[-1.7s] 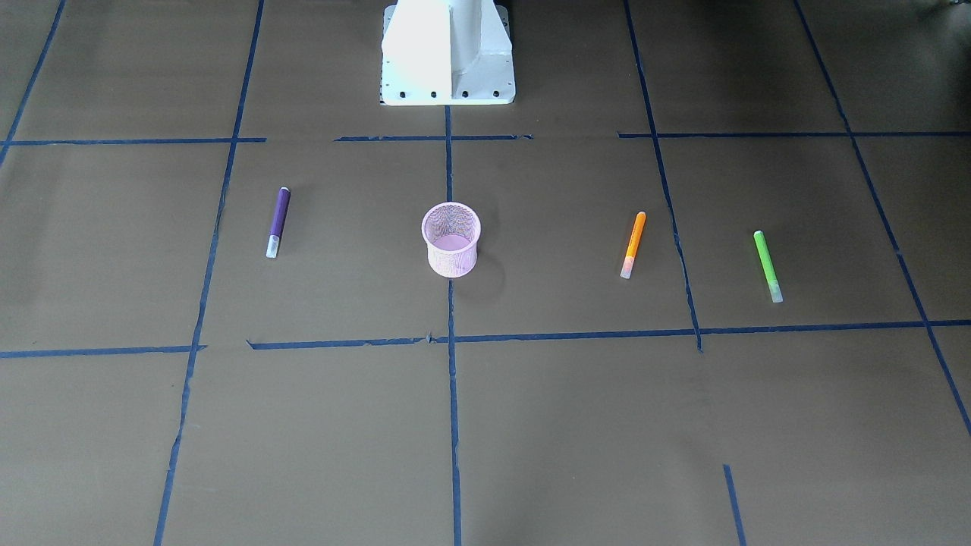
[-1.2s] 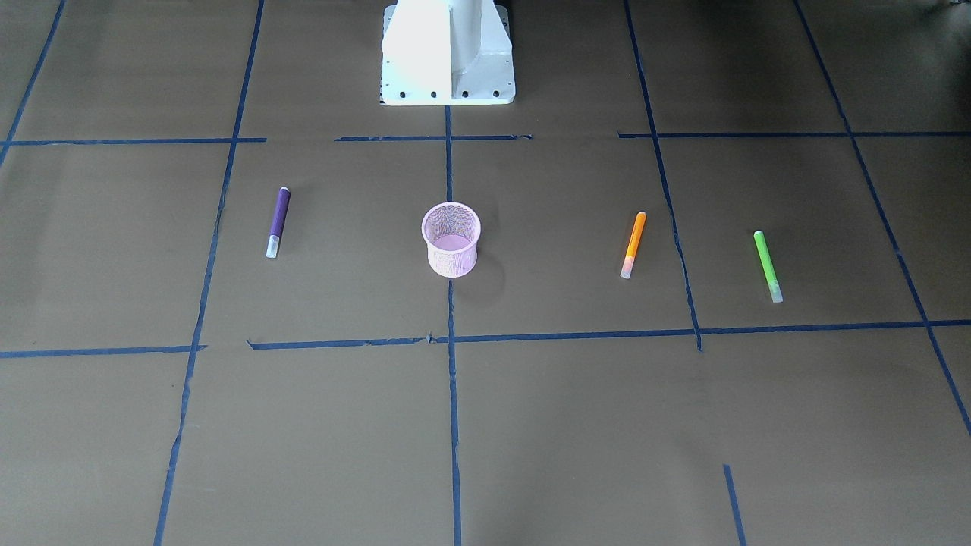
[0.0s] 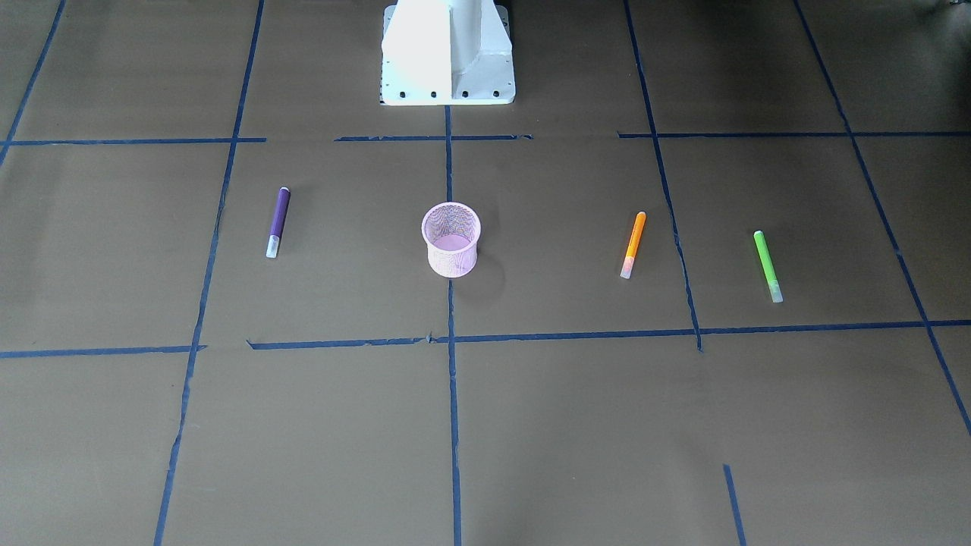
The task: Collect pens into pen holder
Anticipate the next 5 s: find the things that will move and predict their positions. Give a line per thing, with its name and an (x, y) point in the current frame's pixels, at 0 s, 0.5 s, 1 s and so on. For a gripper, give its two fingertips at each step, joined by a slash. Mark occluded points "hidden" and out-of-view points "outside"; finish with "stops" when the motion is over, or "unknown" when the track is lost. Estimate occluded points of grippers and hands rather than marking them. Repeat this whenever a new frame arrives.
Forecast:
green pen: (768, 267) (768, 267) (768, 267) (768, 267) (768, 267) (768, 267) (768, 267) (768, 267) (763, 269) (758, 272) (717, 286)
robot's left gripper: outside outside (930, 252)/(876, 235) (860, 272)/(805, 261) (816, 286)/(763, 282) (814, 292)/(763, 290) (804, 290)/(753, 288) (797, 290)/(754, 288) (777, 291)/(767, 291) (770, 291)/(760, 290) (752, 325)/(740, 323)

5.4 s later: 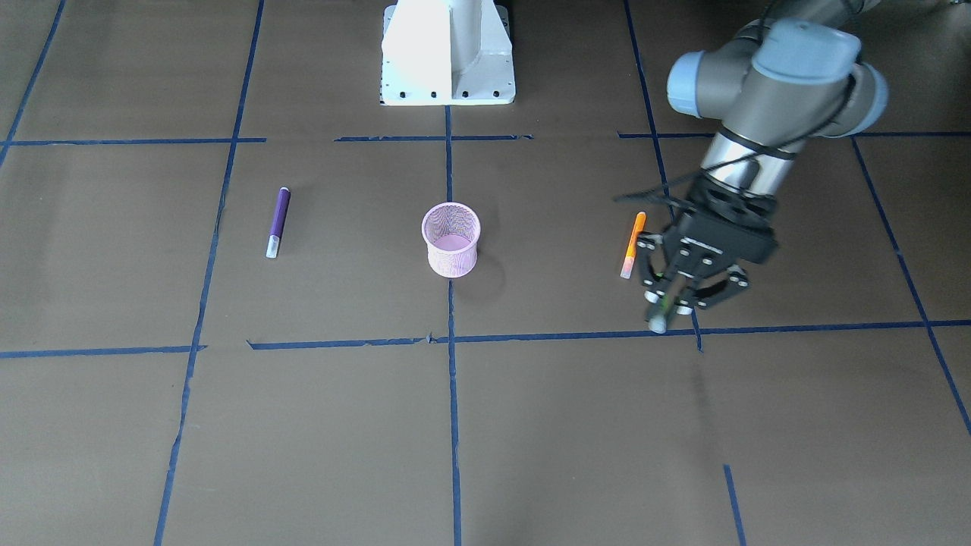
green pen: (666, 302) (559, 250) (482, 217) (469, 223) (456, 228) (449, 235) stops
robot's left gripper: (670, 327)/(657, 322) (522, 255)/(512, 247) (458, 213)/(448, 205) (446, 237)/(437, 229) (442, 231)/(433, 223) (443, 233)/(433, 223) (461, 240)/(422, 203) (463, 237)/(415, 194) (504, 231)/(445, 188) (606, 232)/(540, 192) (667, 233)/(602, 197)

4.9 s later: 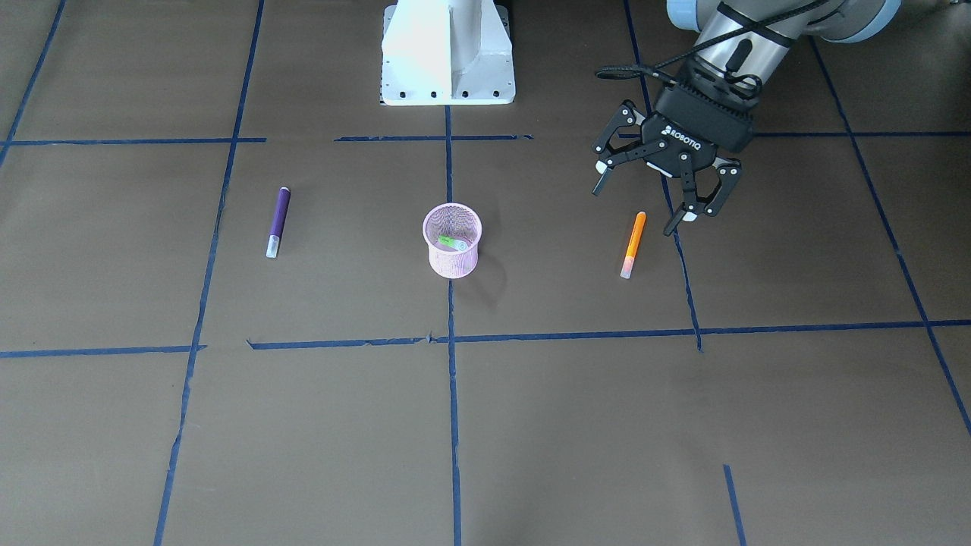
yellow pen: hidden hidden hidden hidden hidden hidden hidden hidden hidden (126, 301) (268, 270)
robot's left gripper: (661, 233)/(596, 196) (674, 235)/(609, 199) (674, 235)/(610, 200) (674, 235)/(610, 199) (677, 235)/(613, 200) (678, 235)/(614, 200) (678, 235)/(615, 200) (683, 236)/(622, 204) (697, 239)/(639, 213) (683, 246)/(629, 223) (671, 248)/(619, 225)
robot's right gripper: outside outside outside outside outside outside outside outside outside (163, 319)/(148, 326) (364, 262)/(352, 270)

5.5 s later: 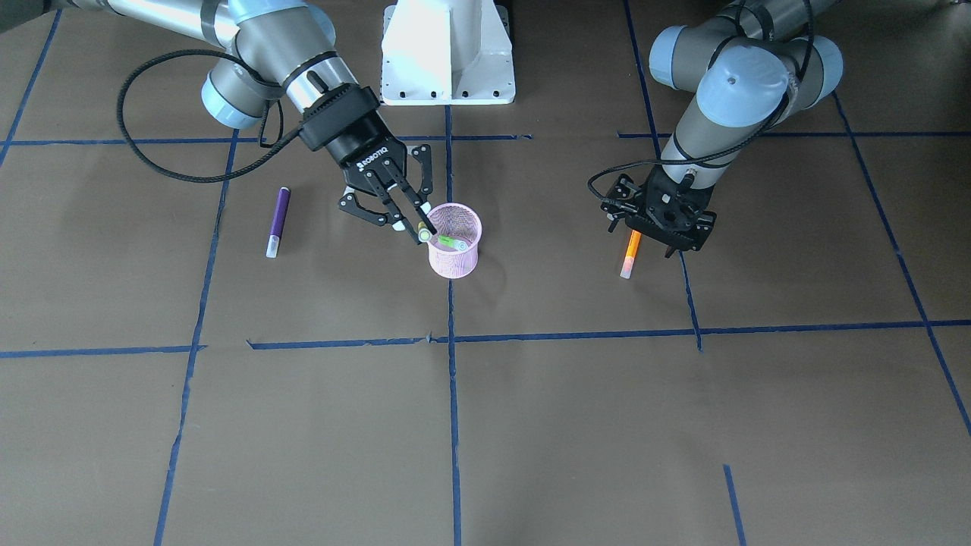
yellow pen: (423, 235) (432, 235) (440, 234) (448, 235) (453, 241) stops
robot's left gripper: (665, 254)/(613, 231) (665, 254)/(613, 231) (665, 255)/(614, 232) (666, 256)/(614, 233) (660, 257)/(609, 234) (650, 257)/(599, 237) (649, 260)/(599, 244) (651, 272)/(601, 257) stops
robot's right gripper: (434, 234)/(424, 241) (460, 222)/(450, 229) (462, 226)/(452, 233) (467, 225)/(443, 240) (478, 205)/(426, 239) (464, 210)/(411, 243) (417, 226)/(359, 248) (378, 226)/(316, 242) (372, 230)/(309, 245) stops

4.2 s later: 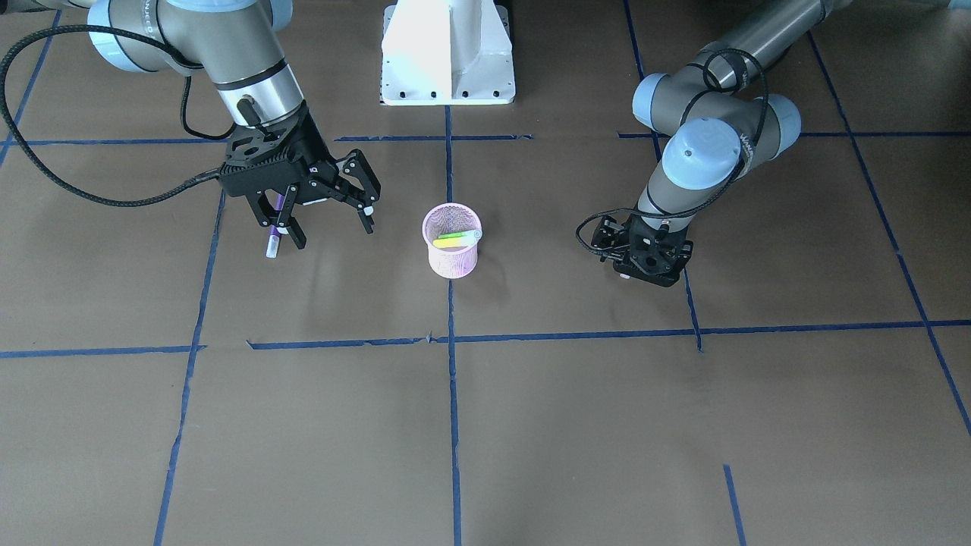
orange pen: (633, 244) (633, 244) (633, 244) (631, 244) (630, 244) (628, 244) (611, 240) (593, 237) (556, 228) (506, 216) (457, 204)
robot's left gripper: (650, 274)/(604, 260) (650, 274)/(607, 260) (651, 274)/(608, 260) (646, 273)/(606, 259) (634, 272)/(614, 265) (627, 269)/(617, 266) (623, 267)/(614, 263) (603, 266)/(592, 261) (557, 243)/(547, 234) (498, 213)/(489, 204) (457, 206)/(449, 197)
robot's right gripper: (370, 230)/(308, 245) (367, 230)/(305, 245) (367, 230)/(304, 245) (366, 230)/(303, 245) (367, 229)/(304, 245) (365, 230)/(302, 245) (355, 232)/(293, 246) (304, 239)/(243, 243) (281, 229)/(222, 227) stops

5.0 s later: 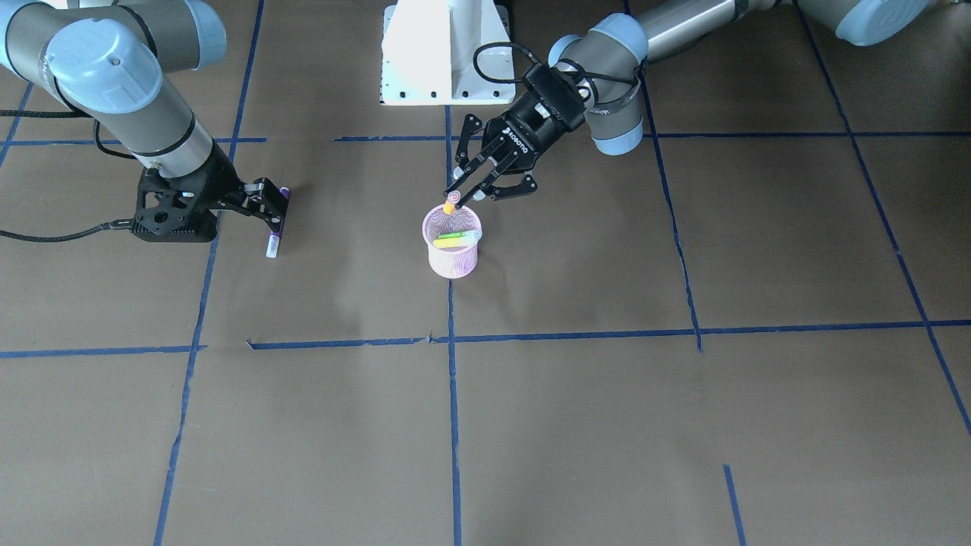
orange pen: (452, 203) (448, 218) (443, 233) (444, 242) stops
purple pen: (278, 223) (278, 223) (278, 223) (278, 223) (278, 223) (278, 223) (278, 223) (278, 223) (283, 221) (291, 217) (308, 213)
robot's left gripper: (455, 207)/(446, 198) (451, 226)/(442, 217) (454, 235)/(444, 226) (470, 243)/(426, 201) (474, 242)/(420, 200) (550, 273)/(495, 233) (638, 294)/(582, 254) (649, 295)/(592, 255) (651, 296)/(594, 256) (651, 296)/(595, 256) (696, 303)/(639, 269)
robot's right gripper: (277, 227)/(219, 227) (279, 228)/(220, 228) (279, 230)/(220, 230) (279, 231)/(220, 230) (288, 228)/(230, 228) (314, 239)/(261, 236) (312, 242)/(261, 239) (304, 242)/(254, 239) (289, 246)/(266, 245) (283, 246)/(272, 245) (308, 234)/(297, 235)

